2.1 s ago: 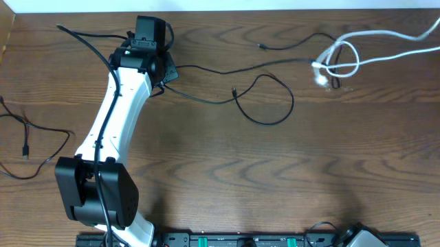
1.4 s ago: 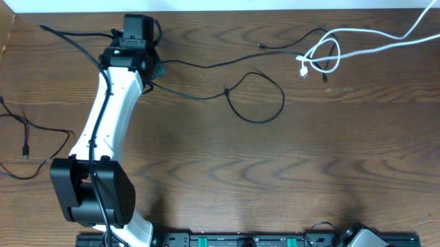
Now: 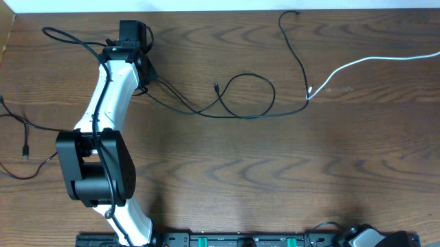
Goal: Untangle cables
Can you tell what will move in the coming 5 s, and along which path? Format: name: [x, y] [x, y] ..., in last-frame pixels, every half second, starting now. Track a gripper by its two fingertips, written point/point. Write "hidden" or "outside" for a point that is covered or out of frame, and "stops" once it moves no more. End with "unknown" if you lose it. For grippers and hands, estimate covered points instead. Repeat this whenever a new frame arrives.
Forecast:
white cable: [368, 64] [371, 59] [332, 61] [285, 101] [282, 105] [283, 106] [284, 108] [288, 102] [297, 78] [306, 54] [307, 49]
robot's left gripper: [134, 81]/[136, 80] [136, 81]/[137, 80] [138, 81]/[139, 81] [139, 81]/[140, 81] [139, 82]/[141, 81] [139, 82]/[141, 81] [139, 82]/[141, 81] [139, 82]/[141, 81] [142, 82]/[143, 82] [167, 78]/[169, 77] [182, 57]/[203, 59]
robot's right gripper: outside outside outside [288, 69]/[297, 70] [266, 92]/[282, 90] [264, 109]/[276, 105] [267, 118]/[276, 115] [270, 116]/[270, 116] [294, 16]/[294, 16] [314, 11]/[314, 11] [313, 12]/[313, 12]

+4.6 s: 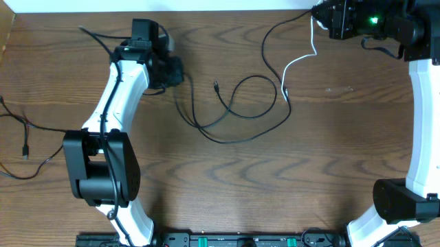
white cable: [307, 49] [307, 49] [307, 49] [308, 48] [306, 50] [298, 57] [290, 61] [282, 64] [274, 62] [262, 50] [262, 54]
long black cable: [238, 94] [236, 94] [235, 94] [235, 94] [234, 94] [228, 93] stops
robot's left gripper: [182, 78]/[183, 77] [179, 55]/[204, 56] [227, 66]/[252, 72] [278, 82]/[300, 94] [283, 89]/[284, 90] [249, 77]/[250, 77] [247, 90]/[248, 91] [252, 68]/[254, 68] [271, 61]/[272, 61] [261, 44]/[261, 44] [256, 40]/[257, 40]
robot's right gripper: [313, 11]/[313, 11] [313, 12]/[313, 12] [313, 15]/[313, 15] [313, 16]/[313, 16] [312, 22]/[312, 22] [315, 30]/[315, 30] [311, 34]/[311, 34] [298, 43]/[298, 43] [277, 48]/[277, 48] [267, 42]/[269, 41] [256, 46]/[287, 39]

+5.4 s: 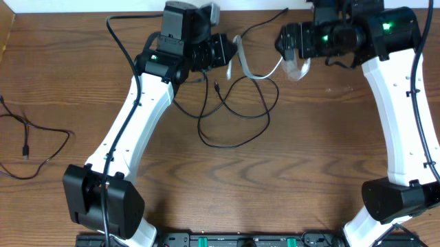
white cable: [265, 63] [253, 77] [232, 40] [174, 43] [91, 35] [57, 71] [60, 74] [46, 51] stops
robot's left gripper: [235, 48]/[236, 48] [213, 54]/[214, 54] outside outside outside outside outside outside outside/[10, 4] [9, 37]/[35, 19] [95, 50]/[121, 34]
robot's right gripper: [278, 46]/[315, 42] [294, 75]/[331, 69] [300, 74]/[337, 69] [299, 74]/[336, 69] [298, 74]/[335, 70] [296, 74]/[332, 70] [291, 75]/[328, 71] [291, 74]/[327, 69] [289, 73]/[326, 68] [287, 72]/[323, 67] [301, 65]/[336, 65]

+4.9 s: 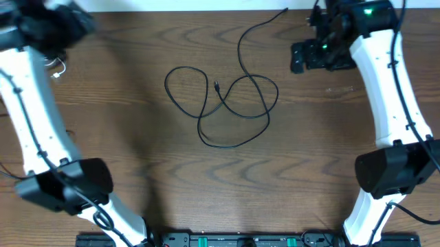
long black cable: [227, 95] [227, 95] [227, 95] [227, 95] [227, 95] [218, 83] [190, 61] [150, 55] [120, 82] [123, 87] [125, 91]
robot's left gripper: [72, 40]/[98, 22] [161, 61]/[186, 57] [193, 91]/[216, 90] [213, 96]/[235, 102] [213, 90]/[232, 96] [216, 96]/[217, 97] [128, 5]/[130, 4] outside outside [93, 40]/[94, 40] [115, 71]/[132, 68]
robot's right gripper: [294, 67]/[329, 65] [308, 63]/[342, 64] [308, 63]/[342, 63] [307, 64]/[341, 63] [305, 71]/[338, 69] [305, 71]/[338, 69] [305, 71]/[337, 69] [303, 72]/[335, 72] [298, 73]/[330, 72] stops

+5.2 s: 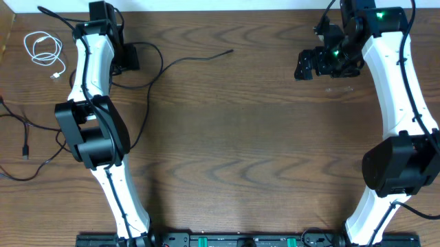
long black cable: [126, 93] [126, 93] [126, 93] [126, 93] [124, 90] [120, 82] [119, 78] [116, 85] stops
robot's left gripper: [115, 70]/[134, 67] [114, 40]/[138, 40] [129, 84]/[149, 85] [139, 91]/[156, 92] [149, 97]/[151, 97] [134, 30]/[135, 30] [94, 7]/[95, 7] [93, 58]/[94, 58] [87, 80]/[110, 67] [57, 42]/[90, 21] [51, 73]/[91, 49]
robot's right gripper: [296, 76]/[328, 74] [296, 74]/[328, 73] [296, 75]/[328, 73] [296, 75]/[328, 73] [296, 75]/[328, 73] [296, 72]/[327, 71] [290, 74]/[322, 71] [290, 76]/[322, 73] [290, 74]/[322, 72] [290, 74]/[322, 71] [293, 68]/[325, 65]

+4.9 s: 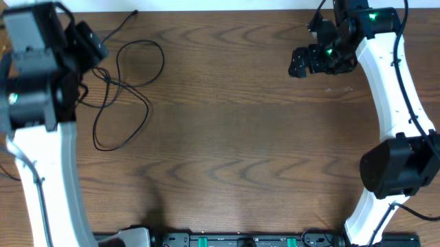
robot's left gripper: [50, 64]/[89, 41] [56, 89]/[97, 66] stops
robot's right gripper: [291, 71]/[322, 68] [316, 61]/[357, 54] [327, 71]/[371, 63] [327, 79]/[372, 71] [328, 79]/[373, 69] [326, 108]/[370, 98] [325, 128]/[367, 121] [321, 139]/[361, 134] stops

